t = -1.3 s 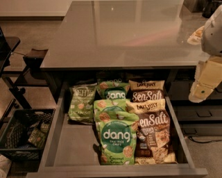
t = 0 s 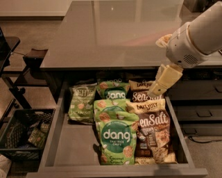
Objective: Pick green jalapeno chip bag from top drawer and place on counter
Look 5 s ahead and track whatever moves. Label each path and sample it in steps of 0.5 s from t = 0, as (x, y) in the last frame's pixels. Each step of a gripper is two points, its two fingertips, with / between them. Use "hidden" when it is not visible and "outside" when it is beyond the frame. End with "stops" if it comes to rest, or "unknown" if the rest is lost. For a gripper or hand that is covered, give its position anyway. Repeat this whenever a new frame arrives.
robot gripper: (150, 95)/(157, 43) (144, 95)/(151, 45) (132, 100)/(140, 51) (118, 107)/(127, 60) (105, 112)/(115, 67) (94, 116)/(105, 73) (88, 115)/(98, 74) (84, 114)/(92, 75) (83, 115)/(89, 77) (80, 117)/(87, 79) (78, 118)/(85, 82)

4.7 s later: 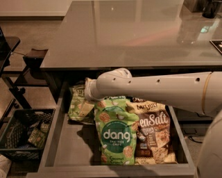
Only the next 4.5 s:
green jalapeno chip bag: (82, 104) (81, 105) (80, 107) (79, 110) (78, 112) (78, 114) (78, 114) (80, 107) (86, 91) (90, 85)
robot gripper: (79, 117)/(86, 80) (78, 118)/(85, 83) (78, 118)/(84, 84) (76, 112)/(82, 89) (77, 104)/(79, 95) (77, 102)/(78, 98) (77, 102)/(78, 98) (80, 95)/(81, 91) (87, 80)/(88, 76) (92, 71)/(93, 67)

